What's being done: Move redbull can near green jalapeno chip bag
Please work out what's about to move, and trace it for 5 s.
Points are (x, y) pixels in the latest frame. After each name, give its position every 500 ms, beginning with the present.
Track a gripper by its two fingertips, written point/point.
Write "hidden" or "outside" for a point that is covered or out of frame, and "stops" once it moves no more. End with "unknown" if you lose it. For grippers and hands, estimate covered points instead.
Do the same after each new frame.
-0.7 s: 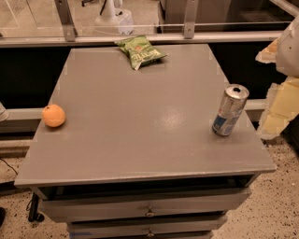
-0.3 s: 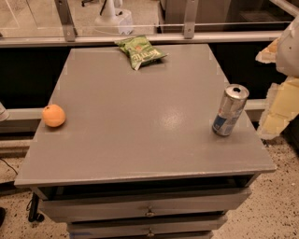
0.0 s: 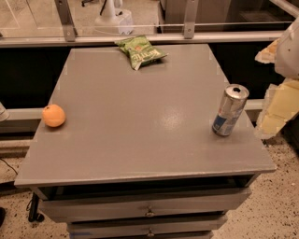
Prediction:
silver and blue Red Bull can: (230, 110) (230, 110) (230, 110) (230, 110) (230, 110) (228, 111) (227, 106) (225, 91) (221, 79) (210, 72) (185, 56)
white gripper with yellow fingers: (260, 135)/(256, 58) (254, 134)/(260, 64) (244, 132)/(257, 70) (232, 130)/(249, 76) (220, 127)/(242, 81) (210, 117)/(225, 89) (207, 107)/(217, 87) (207, 88)/(216, 73) (205, 74)/(214, 61) (194, 67)/(203, 54) (171, 53)/(178, 41)

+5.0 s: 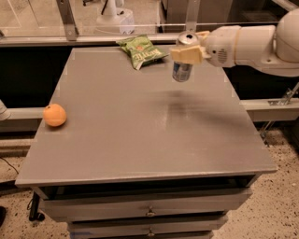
silver and blue Red Bull can: (185, 56) (175, 50) (166, 43) (165, 46) (163, 49) stops
white gripper with yellow fingers: (171, 53)/(178, 41) (162, 46)/(168, 34) (153, 39)/(158, 28) (152, 42)/(158, 31) (150, 44)/(157, 33) (149, 46)/(158, 34) (146, 51)/(161, 33) (145, 55)/(166, 32) (152, 57)/(178, 32) (166, 59)/(194, 33) (189, 63)/(212, 35)

